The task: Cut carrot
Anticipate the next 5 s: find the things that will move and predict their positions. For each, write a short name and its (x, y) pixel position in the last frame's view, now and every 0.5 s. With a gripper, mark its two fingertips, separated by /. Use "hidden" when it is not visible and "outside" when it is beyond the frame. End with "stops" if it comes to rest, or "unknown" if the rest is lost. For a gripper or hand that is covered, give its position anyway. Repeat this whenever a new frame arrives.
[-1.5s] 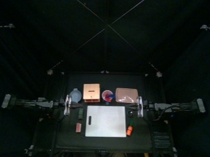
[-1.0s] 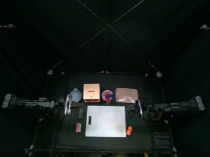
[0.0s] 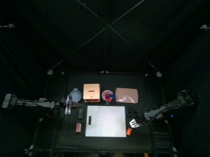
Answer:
toy carrot leafy half: (131, 126) (130, 126) (130, 126) (129, 126) (115, 115) (108, 112) (105, 112) (106, 113) (104, 114) (102, 115) (99, 115)
toy carrot tip half: (129, 133) (129, 133) (129, 133) (129, 133) (115, 122) (108, 118) (105, 119) (107, 120) (105, 122) (102, 122) (100, 122)
right gripper: (128, 123)/(130, 127) (127, 125)/(129, 128) (126, 127)/(129, 129) (125, 129)/(128, 130) (113, 120)/(114, 121) (106, 116)/(107, 117) (102, 116)/(104, 117) (104, 116)/(106, 117) (103, 118)/(106, 119) (104, 116)/(106, 118) (105, 115)/(105, 116)

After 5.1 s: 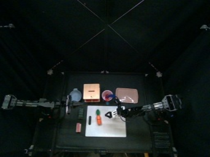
right gripper: (105, 115)/(105, 116) (106, 107)/(107, 108) (108, 100)/(108, 101) (110, 93)/(110, 94) (112, 91)/(112, 92) (112, 90)/(112, 91) (111, 90)/(111, 91) (113, 87)/(113, 88) (115, 84)/(116, 85) (115, 84)/(116, 85) (116, 86)/(117, 87)

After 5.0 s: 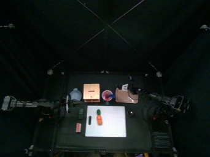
right gripper: (116, 86)/(117, 87) (113, 88)/(113, 89) (109, 91)/(109, 92) (108, 93)/(109, 94) (111, 94)/(111, 95) (115, 96)/(116, 97) (119, 100)/(119, 101) (120, 103)/(121, 105) (116, 101)/(117, 104) (112, 99)/(112, 103) (107, 98)/(107, 102)

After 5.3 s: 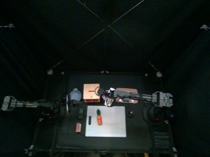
red plastic knife: (107, 98) hidden hidden hidden hidden (107, 98) (107, 97) (107, 97) (105, 95) (103, 97) (100, 99)
right gripper: (107, 97)/(106, 102) (106, 96)/(105, 102) (107, 96)/(106, 101) (106, 96)/(105, 101) (106, 95)/(105, 100) (106, 95)/(104, 98) (105, 96)/(105, 97) (105, 95)/(105, 96) (105, 93)/(105, 94) (106, 95)/(106, 96) (106, 97)/(106, 98)

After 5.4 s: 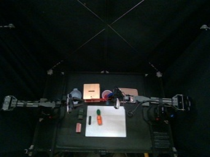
red plastic knife: (97, 100) (100, 105) (100, 106) (100, 106) (100, 107) (99, 108) (98, 112) (99, 115) (99, 117) stops
left gripper: (84, 100)/(84, 104) (89, 102)/(89, 108) (92, 103)/(92, 109) (94, 103)/(94, 108) (94, 106)/(94, 108) (93, 108)/(93, 109) (93, 112)/(93, 113) (95, 115)/(95, 116) (95, 117)/(95, 118) stops
right gripper: (107, 98)/(107, 100) (108, 105)/(108, 106) (108, 105)/(108, 106) (108, 105)/(108, 106) (107, 106)/(107, 107) (106, 108)/(106, 109) (105, 112)/(105, 113) (106, 113)/(106, 114) (107, 115)/(107, 116) stops

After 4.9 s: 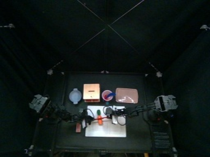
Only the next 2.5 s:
toy carrot tip half: (100, 122) (99, 123) (96, 126) stops
red plastic knife: (99, 118) (100, 120) (101, 121) (101, 121) (102, 117) (107, 115)
left gripper: (95, 119)/(95, 120) (96, 120)/(96, 121) (97, 121)/(97, 122) (97, 121)/(97, 122) (99, 115)/(99, 119) (98, 113)/(98, 117)
right gripper: (107, 117)/(107, 118) (107, 118)/(107, 119) (108, 119)/(108, 120) (109, 119)/(109, 120) (108, 116)/(108, 117) (113, 114)/(113, 115)

